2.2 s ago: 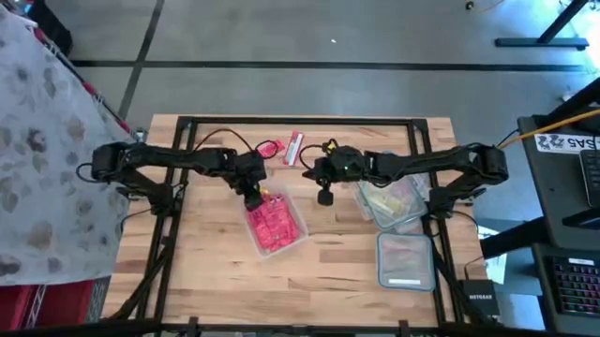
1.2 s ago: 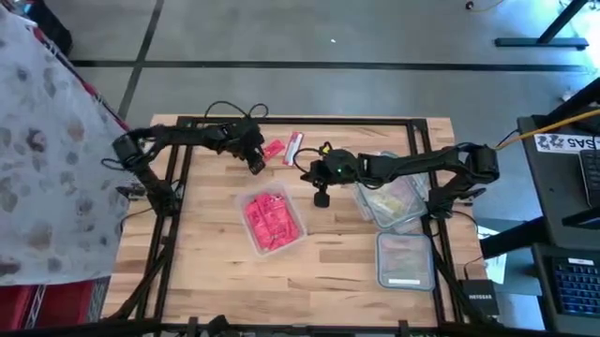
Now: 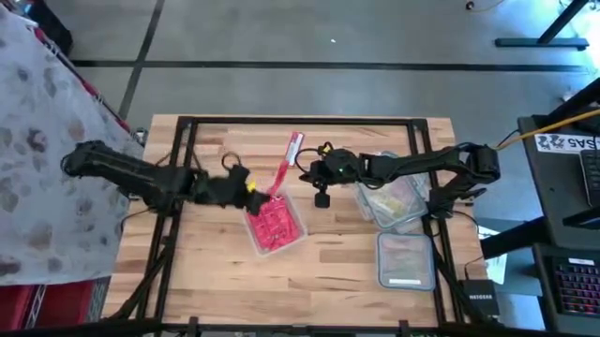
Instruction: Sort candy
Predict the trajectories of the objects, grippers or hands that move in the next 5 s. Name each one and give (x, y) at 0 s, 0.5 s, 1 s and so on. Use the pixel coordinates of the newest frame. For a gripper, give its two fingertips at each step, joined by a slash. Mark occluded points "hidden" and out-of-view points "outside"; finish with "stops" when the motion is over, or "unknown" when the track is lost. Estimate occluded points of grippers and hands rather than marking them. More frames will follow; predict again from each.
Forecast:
pink candy packet: (279, 178) (270, 210) (267, 207) stops
pink and white candy bar: (293, 148) (293, 148) (293, 148) (293, 148) (293, 148) (293, 148) (293, 149) (292, 153) hidden (307, 195) (306, 194)
left gripper: (271, 198)/(270, 195) (272, 226)/(270, 221) (269, 221)/(266, 211) (262, 209)/(261, 196) (249, 197)/(252, 182) (247, 199)/(249, 184) stops
right gripper: (299, 179)/(299, 175) (296, 183)/(296, 180) (297, 184)/(297, 180) (294, 180)/(295, 174) (289, 170)/(293, 162) (288, 165)/(297, 159) (288, 161)/(300, 157) (289, 160)/(297, 158) (289, 161)/(296, 160) (298, 180)/(305, 180) (302, 191)/(308, 189)

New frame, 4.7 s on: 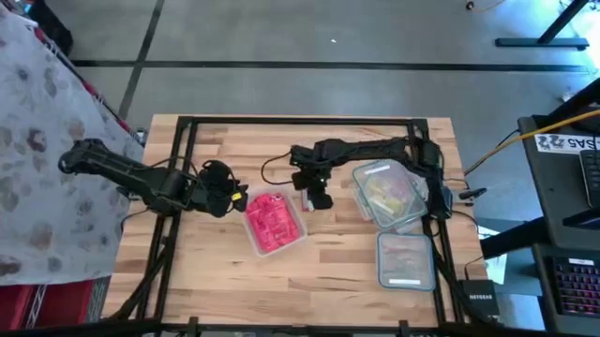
pink and white candy bar: (307, 195) (306, 193) (305, 191) (303, 186) (304, 187) (311, 194) (307, 210) (291, 215) (276, 211) (272, 199) (273, 198)
clear container of pink candy: (272, 220) (272, 220) (272, 220) (272, 220) (272, 220) (272, 220) (273, 220) (274, 220) (274, 220) (275, 210) (275, 208)
left gripper: (247, 200)/(248, 185) (246, 201)/(248, 185) (246, 202)/(247, 185) (246, 202)/(247, 185) (246, 202)/(249, 185) (250, 200)/(253, 181) (257, 203)/(260, 182) (258, 207)/(261, 186) (255, 210)/(259, 188) (251, 207)/(254, 187) (250, 204)/(250, 186)
right gripper: (301, 188)/(308, 187) (302, 193)/(308, 191) (304, 198)/(308, 195) (303, 194)/(308, 191) (303, 196)/(309, 194) (307, 199)/(314, 173) (301, 211)/(301, 170) (287, 216)/(281, 176) (272, 211)/(267, 172) (267, 179)/(267, 153) (293, 162)/(290, 152)

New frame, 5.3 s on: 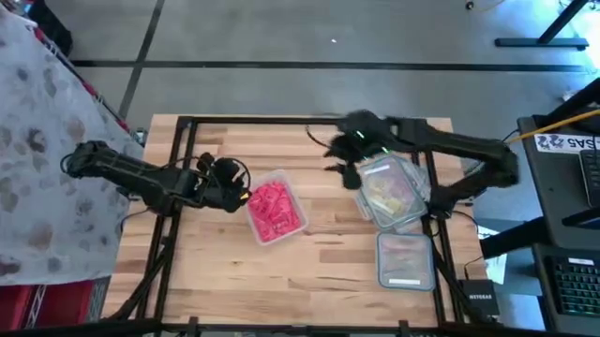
pink candy packet: (265, 197) (265, 197) (265, 197) (265, 197) (265, 197) (265, 197) (265, 197) (265, 197) (262, 199) (257, 203) (257, 208)
pink and white candy bar: (273, 198) (273, 198) (273, 198) (273, 198) (273, 198) (273, 198) (273, 198) (273, 198) (269, 201) (263, 205) (262, 209)
clear container of pink candy: (275, 208) (275, 208) (275, 208) (275, 208) (274, 208) (274, 208) (274, 208) (274, 208) (270, 211) (266, 214) (266, 217)
clear lid with blue rim: (390, 192) (390, 192) (390, 192) (390, 192) (389, 192) (388, 191) (389, 187) (372, 183) (326, 177) (274, 171) (263, 200)
left gripper: (248, 199)/(247, 185) (248, 204)/(248, 187) (249, 214)/(252, 193) (250, 219)/(252, 198) (249, 225)/(251, 203) (248, 226)/(250, 204) (248, 226)/(250, 204) (251, 208)/(247, 194) (243, 197)/(238, 186) (233, 189)/(228, 180) (233, 193)/(229, 182)
right gripper: (324, 168)/(324, 155) (360, 212)/(359, 200) (384, 224)/(376, 215) (392, 230)/(378, 235) (400, 226)/(383, 233) (401, 225)/(387, 229) (399, 220)/(390, 221) (392, 213)/(385, 214) (352, 199)/(345, 198) (304, 183)/(297, 180) (294, 216)/(287, 214)

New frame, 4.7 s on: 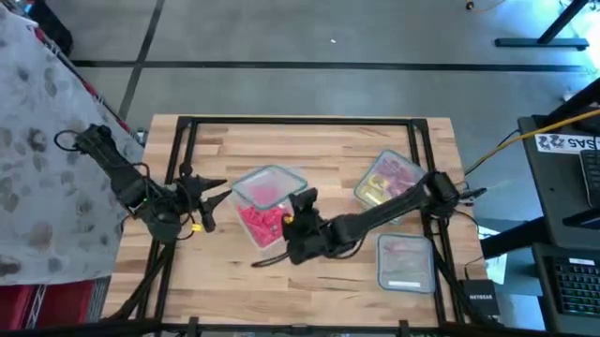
clear lid with blue rim: (269, 187) (260, 209) (258, 217) (259, 220) (260, 222) (260, 222) (260, 221) (260, 219) (261, 218) (266, 218) (271, 216)
left gripper: (232, 191)/(227, 181) (233, 194)/(230, 183) (235, 199)/(232, 192) (237, 196)/(233, 188) (239, 193)/(234, 185) (240, 194)/(237, 186) (242, 195)/(240, 188) (244, 195)/(243, 188) (256, 205)/(255, 199) (267, 209)/(266, 204) (273, 207)/(271, 202)
right gripper: (295, 198)/(289, 197) (292, 227)/(286, 226) (292, 240)/(285, 239) (298, 243)/(288, 246) (303, 246)/(290, 252) (302, 243)/(291, 252) (299, 238)/(291, 249) (297, 236)/(292, 248) (300, 235)/(297, 247) (299, 227)/(291, 248) (300, 231)/(286, 247)

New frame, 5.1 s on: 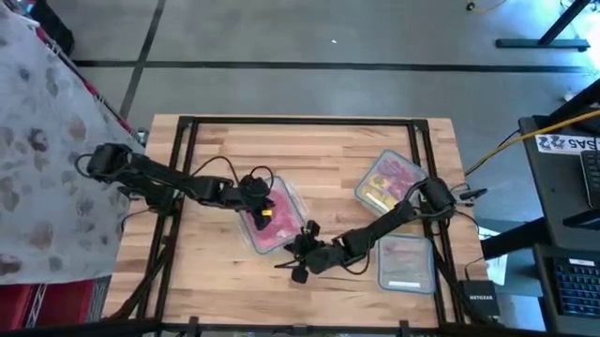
pink candy packet: (266, 204) (265, 210) (268, 209) (271, 209) (274, 209) (277, 210) (277, 216) (276, 221) (278, 209) (283, 210) (287, 214)
pink and white candy bar: (273, 206) (272, 213) (274, 214) (276, 215) (278, 216) (280, 216) (278, 222) (275, 228) (275, 215) (279, 217) (283, 220)
clear container of pink candy: (273, 216) (270, 223) (266, 221) (268, 221) (270, 221) (272, 221) (268, 225) (265, 228) (266, 212) (270, 213) (275, 215)
clear lid with blue rim: (272, 215) (270, 223) (266, 221) (268, 221) (270, 221) (272, 221) (268, 225) (265, 228) (266, 212) (270, 213) (275, 215)
left gripper: (274, 206)/(272, 201) (274, 213)/(272, 209) (276, 213)/(275, 209) (279, 215)/(277, 210) (282, 216)/(280, 211) (285, 217)/(283, 213) (283, 226)/(281, 221) (278, 233)/(277, 228) (276, 220)/(275, 215) (279, 212)/(278, 207) (283, 215)/(282, 210)
right gripper: (300, 232)/(285, 247) (299, 230)/(295, 233) (295, 230)/(292, 236) (302, 220)/(298, 226) (308, 210)/(304, 215) (314, 200)/(310, 205) (308, 204)/(305, 208) (310, 226)/(306, 230) (312, 217)/(308, 221) (308, 211)/(304, 215) (319, 207)/(315, 211)

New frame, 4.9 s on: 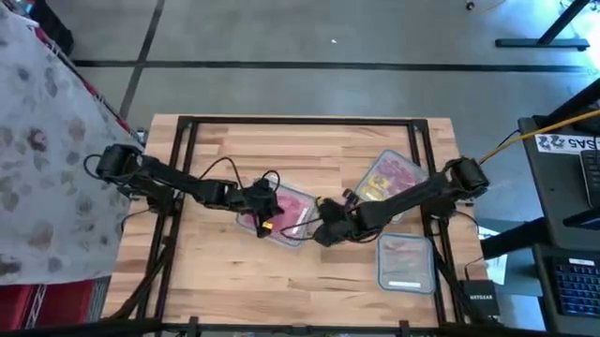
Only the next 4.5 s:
pink candy packet: (288, 213) (285, 220) (281, 221) (279, 224) (282, 234) (280, 235) (278, 236) (277, 236) (277, 215) (275, 201)
pink and white candy bar: (283, 218) (280, 226) (275, 222) (272, 223) (275, 236) (274, 237) (272, 239) (271, 239) (270, 216) (268, 201)
clear container of pink candy: (276, 213) (274, 220) (273, 215) (273, 215) (271, 228) (269, 229) (266, 230) (265, 230) (267, 208) (267, 193)
clear lid with blue rim: (276, 213) (274, 220) (273, 215) (273, 215) (271, 228) (269, 229) (266, 230) (265, 230) (267, 208) (267, 193)
lidded container of yellow and purple candy: (391, 186) (391, 186) (391, 186) (391, 186) (391, 186) (391, 186) (391, 186) (391, 185) (362, 200) (343, 211)
left gripper: (283, 213)/(282, 209) (283, 220)/(282, 215) (284, 219)/(282, 214) (284, 220)/(282, 215) (285, 225)/(283, 221) (284, 224)/(283, 219) (284, 222)/(282, 218) (266, 221)/(264, 215) (254, 207)/(253, 200) (256, 196)/(255, 188)
right gripper: (322, 211)/(318, 215) (309, 191)/(306, 196) (310, 202)/(307, 207) (308, 209)/(305, 214) (301, 200)/(297, 204) (320, 196)/(316, 201) (339, 193)/(336, 198) (400, 175)/(364, 187) (372, 178)/(346, 190) (367, 200)/(348, 201)

